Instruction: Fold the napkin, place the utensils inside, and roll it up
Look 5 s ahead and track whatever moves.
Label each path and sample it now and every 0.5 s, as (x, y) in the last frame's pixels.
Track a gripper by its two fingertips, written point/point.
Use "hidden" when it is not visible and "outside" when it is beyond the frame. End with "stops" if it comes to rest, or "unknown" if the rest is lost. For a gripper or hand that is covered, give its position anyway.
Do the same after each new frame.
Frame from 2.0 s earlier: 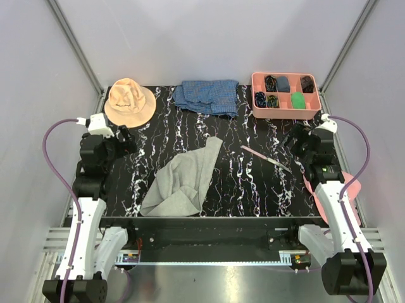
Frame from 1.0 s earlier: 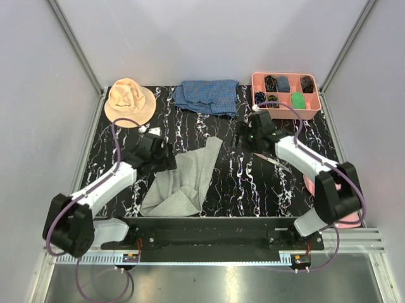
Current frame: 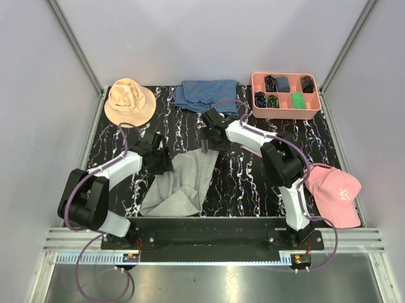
grey napkin: (183, 182) (179, 176) (181, 164) (186, 161) (187, 161) (187, 161) (187, 161) (192, 160) stops
robot's left gripper: (163, 173)/(173, 170) (168, 163)/(168, 163) (158, 134)/(166, 131) (151, 153)/(167, 149) (153, 169)/(165, 167) (156, 174)/(167, 172) (161, 174)/(162, 174) (159, 163)/(159, 163) (157, 164)/(157, 164) (153, 161)/(153, 161) (151, 160)/(151, 160)
robot's right gripper: (206, 153)/(220, 152) (215, 153)/(215, 153) (229, 159)/(233, 159) (229, 150)/(243, 150) (232, 147)/(243, 147) (232, 149)/(242, 149) (233, 151)/(242, 151) (233, 153)/(241, 154) (236, 155)/(238, 155) (242, 145)/(242, 145) (241, 142)/(244, 142)

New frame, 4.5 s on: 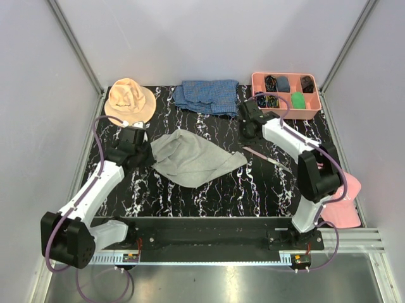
grey napkin: (192, 158) (192, 158) (191, 158) (191, 159) (190, 160) (188, 165) (187, 164) (188, 152) (193, 139) (193, 140) (191, 108)
robot's left gripper: (153, 161)/(153, 161) (151, 160)/(151, 160) (152, 164)/(152, 164) (153, 166)/(153, 166) (152, 167)/(152, 167) (149, 173)/(149, 173) (150, 173)/(150, 173) (139, 147)/(139, 147) (121, 130)/(121, 130) (126, 107)/(126, 107) (94, 90)/(94, 90)
robot's right gripper: (242, 146)/(242, 146) (242, 141)/(245, 141) (235, 151)/(244, 152) (234, 151)/(242, 152) (234, 154)/(242, 155) (233, 161)/(239, 162) (237, 163)/(237, 163) (248, 131)/(248, 131) (281, 106)/(281, 106) (264, 91)/(264, 91) (287, 67)/(287, 67)

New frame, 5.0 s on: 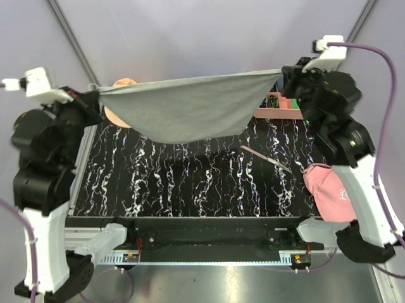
grey napkin: (190, 106) (133, 151) (121, 179) (140, 174) (161, 167) (174, 162) (164, 161) (159, 162) (172, 167) (186, 171) (188, 172)
robot's left gripper: (94, 90)/(94, 90) (57, 100)/(57, 100) (121, 122)/(121, 122) (167, 120)/(167, 120) (219, 123)/(219, 123) (218, 133)/(218, 133) (147, 120)/(147, 120) (135, 131)/(135, 131) (135, 132)/(135, 132) (140, 143)/(140, 143) (141, 149)/(141, 149)
robot's right gripper: (287, 67)/(287, 67) (310, 67)/(310, 67) (220, 124)/(225, 124) (209, 142)/(219, 142) (229, 135)/(243, 136) (233, 148)/(248, 150) (202, 167)/(217, 167) (177, 180)/(191, 179) (189, 181)/(189, 181) (226, 156)/(226, 156) (193, 182)/(203, 178)

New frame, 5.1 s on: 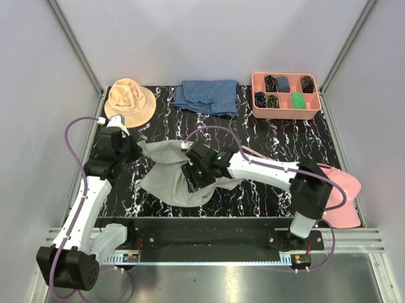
grey napkin: (188, 172) (188, 172) (188, 173) (188, 173) (188, 173) (187, 169) (187, 170) (187, 170) (180, 162) (170, 145) (174, 142)
robot's left gripper: (141, 149)/(141, 149) (141, 148)/(141, 148) (140, 148)/(140, 148) (139, 149)/(139, 149) (139, 148)/(139, 148) (139, 148)/(139, 148) (140, 148)/(140, 148) (139, 148)/(139, 148) (124, 128)/(124, 128) (70, 102)/(70, 102) (75, 110)/(75, 110)
robot's right gripper: (190, 191)/(199, 187) (181, 200)/(190, 195) (186, 205)/(193, 202) (190, 205)/(195, 204) (192, 204)/(193, 204) (191, 191)/(191, 191) (189, 195)/(192, 195) (192, 193)/(192, 193) (224, 138)/(224, 138) (277, 101)/(277, 101) (280, 89)/(280, 89)

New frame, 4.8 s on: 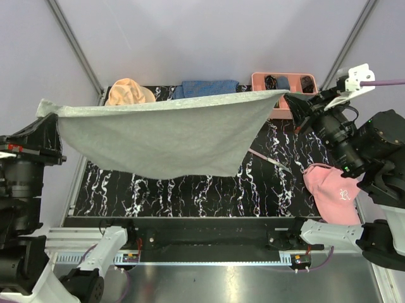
grey napkin: (168, 134) (182, 153) (190, 159) (191, 155) stops
robot's left gripper: (52, 110)/(52, 110) (112, 113)/(112, 113) (122, 119)/(131, 116) (118, 117)/(137, 108) (133, 128)/(153, 124) (131, 126)/(152, 122) (131, 125)/(152, 122) (131, 124)/(152, 121) (133, 124)/(154, 120) (130, 151)/(147, 144) (125, 136)/(135, 131)
robot's right gripper: (288, 92)/(288, 92) (250, 83)/(250, 83) (230, 97)/(230, 97) (221, 104)/(237, 101) (244, 161)/(259, 164) (254, 180)/(265, 183) (253, 180)/(263, 183) (250, 175)/(259, 180) (258, 181)/(267, 185) (251, 154)/(262, 158) (245, 150)/(256, 154)

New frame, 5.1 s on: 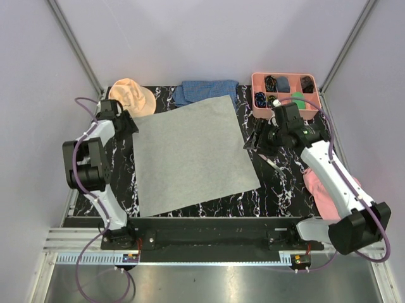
grey napkin: (191, 155) (191, 155) (191, 155) (194, 157) (201, 159) (207, 163) (209, 165) (211, 165) (211, 165) (213, 167) (214, 168)
robot's left gripper: (127, 137)/(137, 131) (129, 134)/(138, 129) (135, 132)/(135, 132) (160, 130)/(160, 130) (190, 139)/(190, 139) (219, 160)/(219, 160) (236, 173)/(236, 173) (240, 175)/(240, 175) (241, 178)/(241, 178) (248, 187)/(248, 187) (247, 189)/(249, 189)

